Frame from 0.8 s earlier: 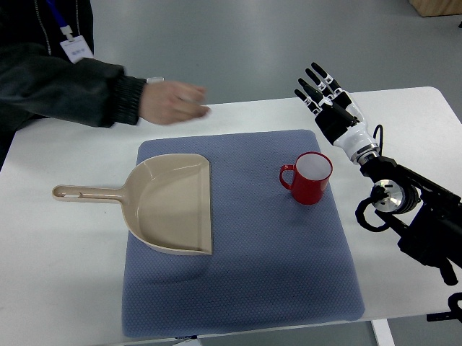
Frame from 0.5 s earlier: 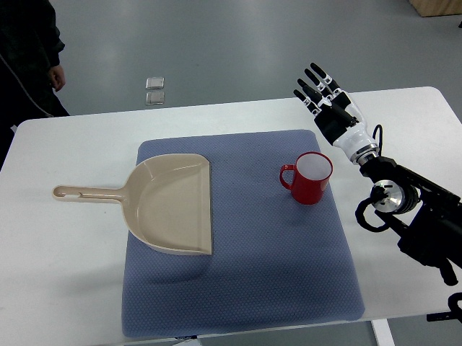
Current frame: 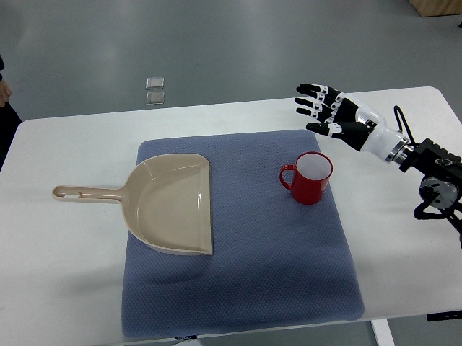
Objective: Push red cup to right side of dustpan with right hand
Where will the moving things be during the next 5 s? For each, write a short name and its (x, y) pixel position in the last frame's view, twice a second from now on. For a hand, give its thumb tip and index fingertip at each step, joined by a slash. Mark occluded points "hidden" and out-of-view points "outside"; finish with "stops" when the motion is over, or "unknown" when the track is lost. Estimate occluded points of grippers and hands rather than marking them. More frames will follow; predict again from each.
red cup: (310, 178) (310, 178) (310, 178) (310, 178) (308, 179) (305, 181) (298, 183) (279, 189) (254, 194) (235, 201) (235, 202)
right robot hand: (307, 127)/(297, 89) (332, 161)/(318, 118) (324, 173)/(311, 131) (316, 185)/(305, 144) (308, 191)/(299, 151) (300, 192)/(292, 153) (290, 195)/(283, 155) (267, 200)/(261, 160) (239, 205)/(235, 164) (218, 213)/(213, 170) (214, 206)/(209, 161)

